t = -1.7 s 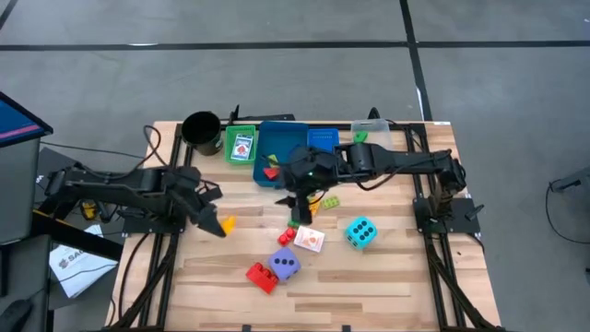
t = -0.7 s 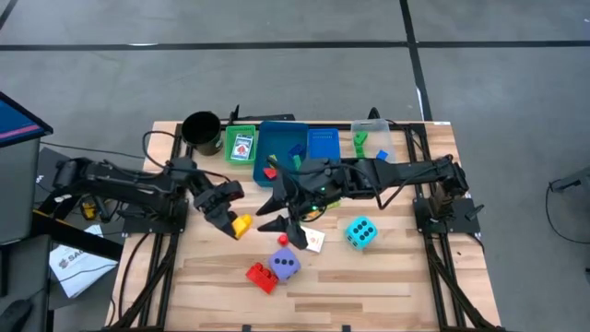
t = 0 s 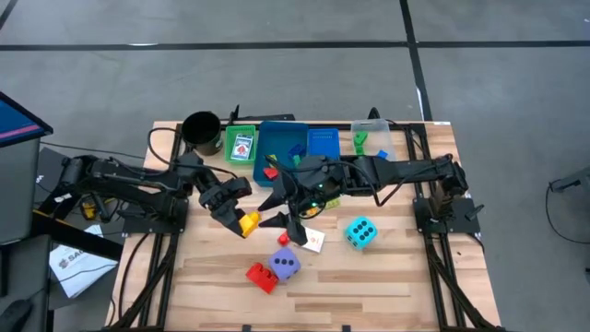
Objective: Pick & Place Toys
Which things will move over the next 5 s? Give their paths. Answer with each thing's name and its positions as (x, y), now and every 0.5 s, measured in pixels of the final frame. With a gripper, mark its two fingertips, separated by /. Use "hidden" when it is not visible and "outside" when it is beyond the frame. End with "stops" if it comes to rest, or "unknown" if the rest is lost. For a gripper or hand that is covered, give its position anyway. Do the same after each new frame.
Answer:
robot's left gripper: (245, 237)/(242, 234) (246, 235)/(243, 232) (251, 231)/(248, 228) (255, 229)/(252, 226) (253, 237)/(251, 233) (246, 243)/(243, 240) stops
robot's right gripper: (260, 225)/(258, 211) (266, 223)/(265, 208) (262, 223)/(260, 204) (260, 229)/(256, 210) (249, 238)/(245, 220) (254, 236)/(250, 218) (254, 236)/(251, 225) (255, 234)/(254, 229) (257, 235)/(255, 219) (253, 239)/(248, 219) (253, 241)/(247, 221)

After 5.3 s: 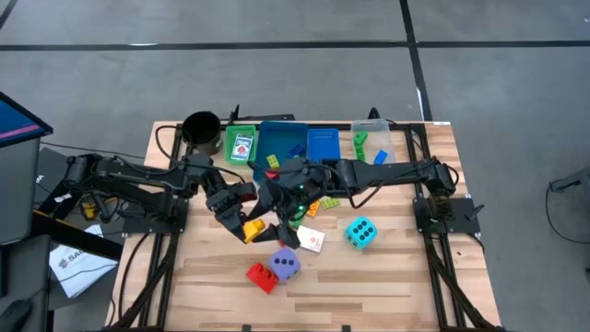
yellow block: (254, 230) (252, 231) (251, 231) (270, 217) (317, 180) (370, 140) (382, 139) (377, 146) (378, 147) (372, 159) hidden
robot's left gripper: (246, 243)/(244, 240) (246, 243)/(243, 240) (249, 242)/(245, 237) (236, 249)/(230, 242) (244, 222)/(237, 215) (251, 187)/(236, 185) (259, 133)/(244, 137) (262, 111)/(256, 116) (263, 110)/(261, 115) (264, 111)/(262, 116) (268, 126)/(264, 132)
robot's right gripper: (253, 241)/(247, 221) (253, 236)/(250, 227) (252, 236)/(250, 227) (261, 234)/(259, 225) (310, 195)/(311, 186) (369, 145)/(376, 138) (387, 143)/(395, 139) (374, 149)/(382, 147) (384, 146)/(391, 145) (371, 145)/(387, 142) (347, 172)/(356, 162)

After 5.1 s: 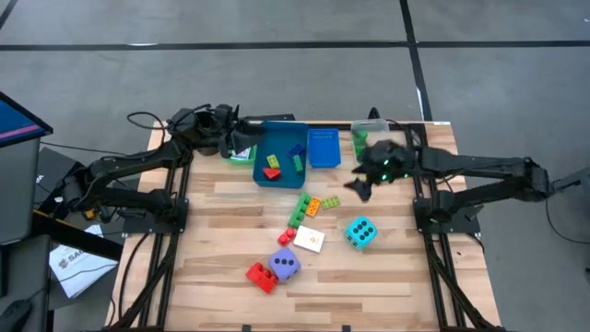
lime green brick: (330, 202) (330, 202) (330, 202) (330, 202) (330, 202) (329, 201) (331, 201) (333, 203) (331, 203) (330, 202) (325, 190)
robot's right gripper: (344, 185)/(351, 172) (336, 208)/(338, 191) (332, 210)/(331, 193) (330, 212)/(328, 195) (330, 207)/(329, 191) (323, 207)/(322, 192) (322, 206)/(321, 191) (331, 210)/(329, 195) (331, 212)/(328, 197) (331, 209)/(331, 202) (324, 202)/(324, 196)

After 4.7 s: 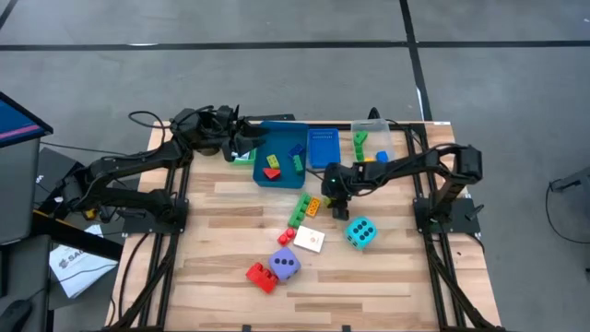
lime green brick: (330, 200) (322, 184) (317, 154) (296, 158) (280, 160) (277, 161) (276, 161) (275, 161) (276, 161) (275, 158) (275, 149)
robot's left gripper: (269, 131)/(266, 139) (270, 135)/(265, 144) (270, 136)/(265, 143) (271, 146)/(268, 140) (273, 164)/(274, 158) (273, 162)/(275, 156) (274, 164)/(275, 158) (274, 162)/(275, 159) (275, 158)/(275, 158) (273, 157)/(274, 156) (272, 143)/(273, 144)
robot's right gripper: (331, 209)/(331, 203) (319, 189)/(321, 183) (318, 156)/(322, 149) (294, 161)/(297, 153) (278, 161)/(280, 153) (278, 165)/(279, 157) (274, 165)/(276, 157) (274, 166)/(275, 157) (274, 166)/(276, 156) (273, 167)/(276, 151) (282, 153)/(284, 140)

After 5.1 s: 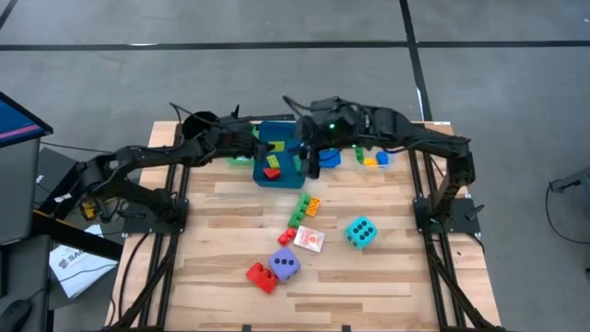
lime green brick: (276, 147) (280, 166) (282, 175) stops
robot's left gripper: (274, 146)/(275, 147) (274, 152)/(277, 153) (278, 159)/(283, 164) (289, 170)/(290, 178) (284, 207)/(283, 218) (269, 226)/(271, 239) (257, 226)/(260, 238) (275, 227)/(279, 237) (278, 230)/(286, 240) stops
robot's right gripper: (287, 149)/(289, 136) (305, 154)/(309, 142) (304, 164)/(309, 153) (322, 197)/(329, 187) (324, 228)/(330, 217) (312, 233)/(319, 221) (305, 219)/(313, 210) (299, 208)/(306, 198) (287, 215)/(288, 202) (285, 216)/(286, 203) (282, 212)/(283, 199)

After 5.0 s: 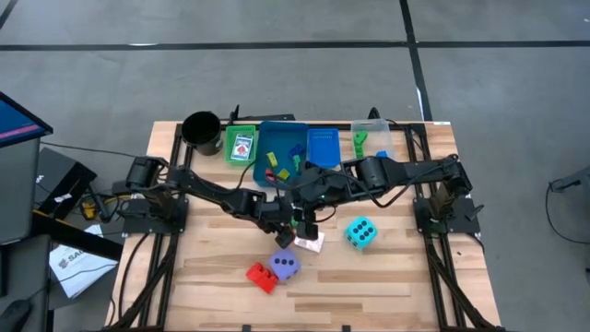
red two-stud block: (289, 235) (289, 236) (278, 232) (252, 219) (232, 210) (233, 216) (235, 222) stops
robot's left gripper: (281, 228)/(290, 238) (279, 238)/(287, 246) (281, 237)/(284, 242) (253, 218)/(255, 224) (226, 213)/(226, 219) (236, 224)/(235, 228) (232, 229)/(229, 233) (229, 230)/(225, 233) stops
robot's right gripper: (282, 212)/(283, 199) (282, 212)/(283, 199) (283, 212)/(283, 199) (282, 208)/(283, 195) (256, 194)/(258, 181) (253, 202)/(254, 188) (253, 205)/(253, 191) (253, 205)/(253, 191) (255, 222)/(252, 208) (251, 224)/(247, 209) (250, 220)/(245, 205)

